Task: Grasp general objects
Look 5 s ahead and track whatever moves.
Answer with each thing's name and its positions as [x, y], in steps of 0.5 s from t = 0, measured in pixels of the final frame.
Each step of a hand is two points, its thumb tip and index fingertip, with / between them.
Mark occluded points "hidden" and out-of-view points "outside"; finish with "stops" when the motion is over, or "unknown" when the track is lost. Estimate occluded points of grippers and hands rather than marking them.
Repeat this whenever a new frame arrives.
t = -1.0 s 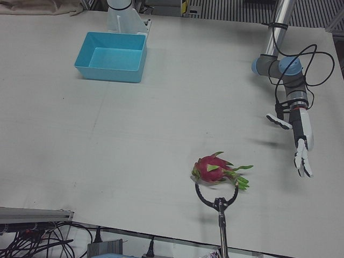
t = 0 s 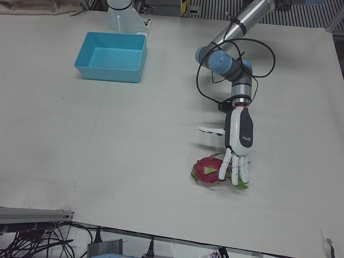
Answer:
pink dragon fruit: [216, 170] [216, 170] [216, 170] [216, 170] [216, 170] [216, 170] [216, 170] [216, 170] [216, 170] [216, 167] [208, 161]
five-fingered robot hand: [199, 128]/[221, 178] [187, 132]/[206, 180] [182, 136]/[199, 182] [183, 138]/[197, 184] [184, 141]/[198, 186] [188, 146]/[203, 189] [191, 152]/[204, 190] [194, 158]/[205, 191] [196, 163]/[207, 189] [196, 163]/[208, 183] [190, 158]/[203, 178]

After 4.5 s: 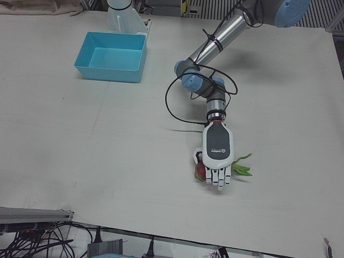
pink dragon fruit: [217, 168] [209, 161] [200, 155] [190, 148] [169, 136] [149, 123] [131, 101] [114, 77] [102, 60] [103, 56] [107, 58]
five-fingered robot hand: [197, 163]/[209, 183] [191, 159]/[203, 178] [185, 154]/[198, 173] [177, 147]/[189, 166] [157, 133]/[166, 153] [138, 118]/[142, 139] [119, 91]/[119, 116] [99, 64]/[97, 93] [90, 43]/[84, 75] [90, 30]/[76, 64] [92, 21]/[68, 56]

